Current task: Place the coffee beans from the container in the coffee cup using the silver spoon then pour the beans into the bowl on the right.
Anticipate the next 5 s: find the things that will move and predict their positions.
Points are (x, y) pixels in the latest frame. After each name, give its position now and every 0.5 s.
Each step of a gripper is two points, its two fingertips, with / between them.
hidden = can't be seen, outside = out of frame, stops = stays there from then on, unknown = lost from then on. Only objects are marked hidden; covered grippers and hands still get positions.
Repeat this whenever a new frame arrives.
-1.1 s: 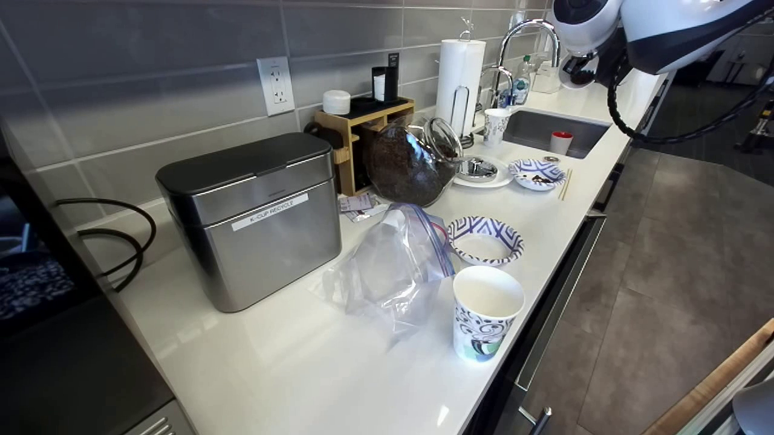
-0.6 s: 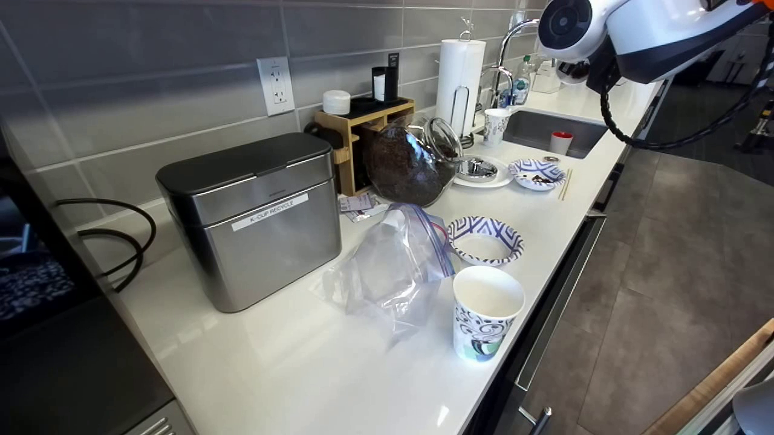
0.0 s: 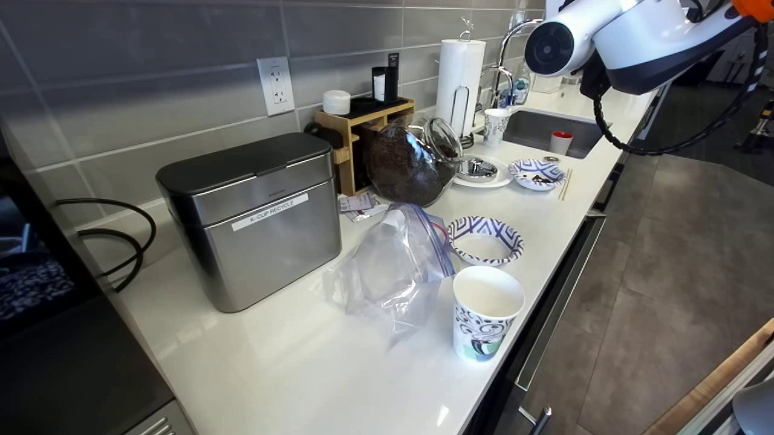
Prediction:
patterned paper coffee cup: hidden hidden hidden hidden hidden hidden hidden (567, 69) (558, 79) (546, 100) (542, 132)
gripper: (589, 38)/(588, 39) (587, 36)/(586, 38) (587, 35)/(586, 37) (592, 27)/(591, 29) (595, 19)/(594, 20) (598, 10)/(597, 11) (602, 1)/(601, 3) (586, 40)/(585, 42) (571, 60)/(570, 61) (557, 84)/(556, 85) (550, 122)/(549, 123)

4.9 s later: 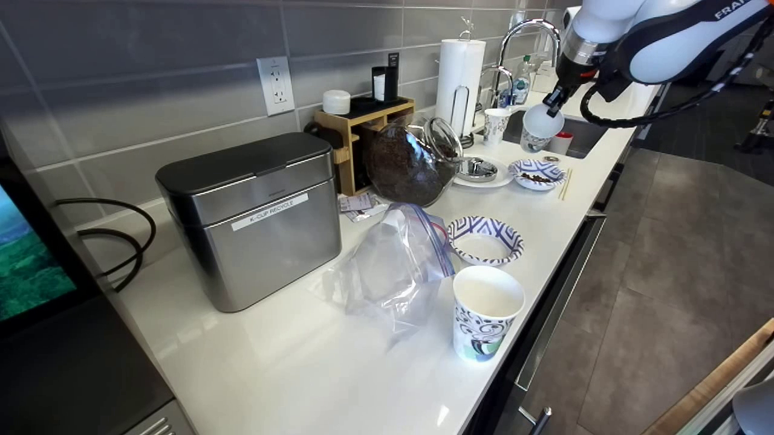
patterned paper coffee cup: (539, 128) (547, 144) (546, 146) (541, 149) (535, 165) (532, 181) (528, 190) stops
gripper: (551, 113)/(550, 114) (555, 127)/(555, 128) (561, 118)/(560, 118) (549, 131)/(548, 132) (541, 146)/(541, 147) (540, 163)/(539, 163) (534, 171)/(534, 172) (530, 175)/(530, 175) (531, 167)/(525, 174) (534, 143)/(524, 154) (537, 112)/(528, 123)

